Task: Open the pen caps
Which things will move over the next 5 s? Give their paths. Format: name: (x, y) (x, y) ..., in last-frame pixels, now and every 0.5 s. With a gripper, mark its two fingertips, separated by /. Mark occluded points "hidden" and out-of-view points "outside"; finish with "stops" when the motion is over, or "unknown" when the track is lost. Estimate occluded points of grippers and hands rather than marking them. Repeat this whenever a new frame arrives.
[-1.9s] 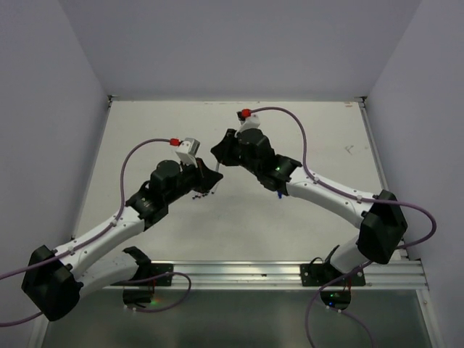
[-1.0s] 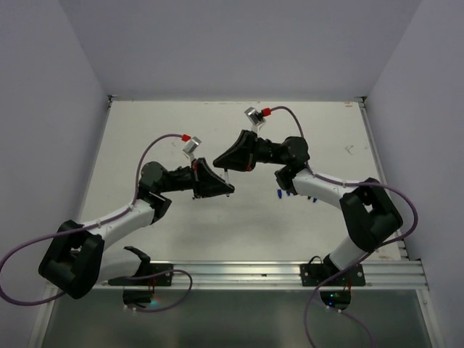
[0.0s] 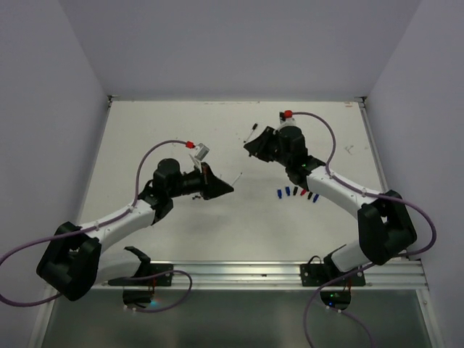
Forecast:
white pen body: (233, 183) (219, 169) (183, 175) (174, 180) (174, 182) (179, 188) (189, 191) stops
black pen cap: (251, 152) (274, 146) hidden hidden (320, 201) (320, 201) (320, 201) (320, 201) hidden hidden hidden
white pen body: (249, 135) (249, 135) (249, 135) (249, 135) (249, 135) (249, 135) (249, 135) (249, 135) (249, 135) (251, 135) (249, 147)
robot's left gripper: (232, 187)/(232, 187) (219, 174)/(219, 174) (178, 176)/(179, 176) (177, 182)/(177, 182) (176, 183)/(177, 183) (181, 190)/(182, 190) (185, 193)/(189, 192) (187, 193)/(191, 192) (187, 186)/(192, 184) (188, 186)/(193, 184) (200, 183)/(202, 182)
robot's right gripper: (245, 146)/(247, 147) (270, 140)/(272, 142) (324, 191)/(326, 193) (326, 198)/(329, 200) (322, 196)/(328, 200) (322, 187)/(332, 193) (298, 155)/(309, 158) (259, 135)/(269, 137) (246, 129)/(254, 130) (249, 135)/(254, 135) (250, 140)/(250, 140)

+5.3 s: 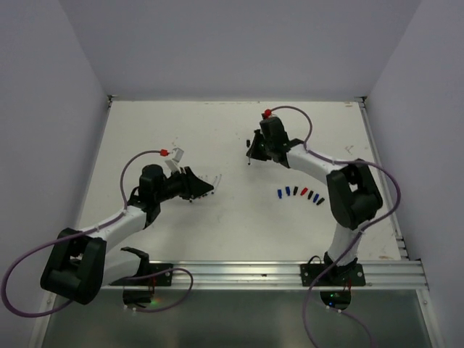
white pen body: (249, 154) (232, 171) (215, 171) (216, 171) (217, 173) (216, 176) (216, 179) (218, 182) stops
black pen cap: (248, 143) (229, 156) (212, 156) (213, 156) (215, 158) (216, 161) (216, 164) hidden hidden hidden hidden
robot's left gripper: (207, 186)/(212, 186) (218, 180)/(221, 181) (219, 181)/(223, 181) (220, 180)/(222, 181) (220, 184)/(220, 184) (220, 188)/(220, 188) (220, 190)/(220, 190) stops
robot's right gripper: (249, 154)/(250, 155) (229, 172)/(229, 172) (216, 171)/(216, 171) (216, 171)/(216, 171) (216, 173)/(219, 173) (217, 163)/(222, 161) (211, 166)/(214, 165) stops

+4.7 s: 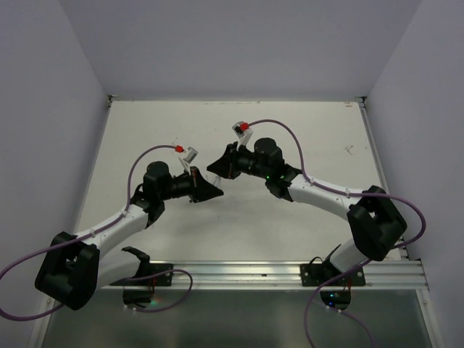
white pen body: (219, 181) (219, 181) (219, 182) (220, 182) (219, 177) (225, 183) (226, 182) (184, 173) hidden hidden hidden
robot's left gripper: (222, 191)/(222, 192) (222, 192)/(222, 192) (222, 192)/(223, 192) (222, 188)/(225, 190) (222, 180)/(223, 180) (230, 186)/(230, 186) (235, 200)/(235, 200) (189, 174)/(189, 173) (169, 191)/(170, 191) (178, 195)/(178, 195) (185, 193)/(187, 192)
robot's right gripper: (208, 167)/(210, 166) (208, 167)/(212, 165) (209, 166)/(210, 166) (209, 170)/(210, 169) (211, 162)/(213, 161) (221, 165)/(223, 165) (232, 154)/(233, 154) (291, 159)/(293, 161) (332, 197)/(335, 199) (332, 207)/(334, 209) (327, 204)/(332, 208)

